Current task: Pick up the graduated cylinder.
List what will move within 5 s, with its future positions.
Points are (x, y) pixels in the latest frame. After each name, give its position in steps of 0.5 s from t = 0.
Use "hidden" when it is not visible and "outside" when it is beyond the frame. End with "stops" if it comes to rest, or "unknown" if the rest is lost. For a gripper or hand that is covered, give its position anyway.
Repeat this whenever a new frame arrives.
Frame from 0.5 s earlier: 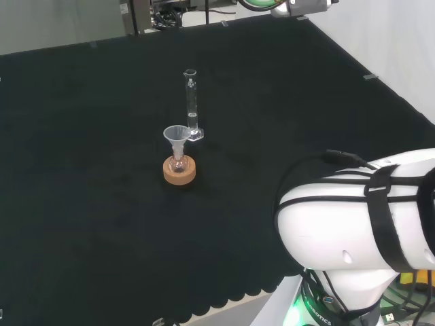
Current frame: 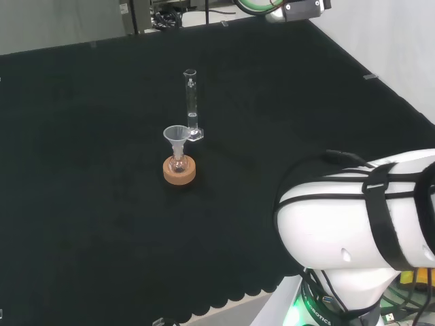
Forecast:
robot's hand: outside outside outside outside (234, 18) (227, 36) (211, 38) (217, 57) (217, 80) (208, 88) (202, 92)

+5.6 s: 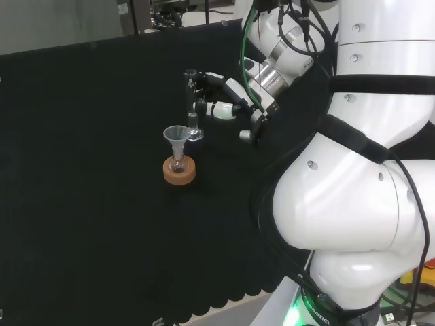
robot's hand: (195, 95) (192, 98) (187, 100) (186, 102) (187, 103) (184, 102) (183, 103) (184, 101) (185, 102) (187, 108) (188, 101)

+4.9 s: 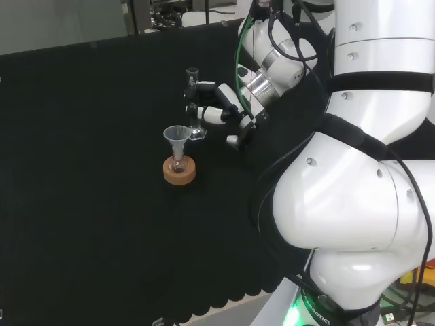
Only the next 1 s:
glass graduated cylinder: (195, 104) (198, 98) (204, 93)
robot's hand: (187, 102) (190, 96) (196, 92)

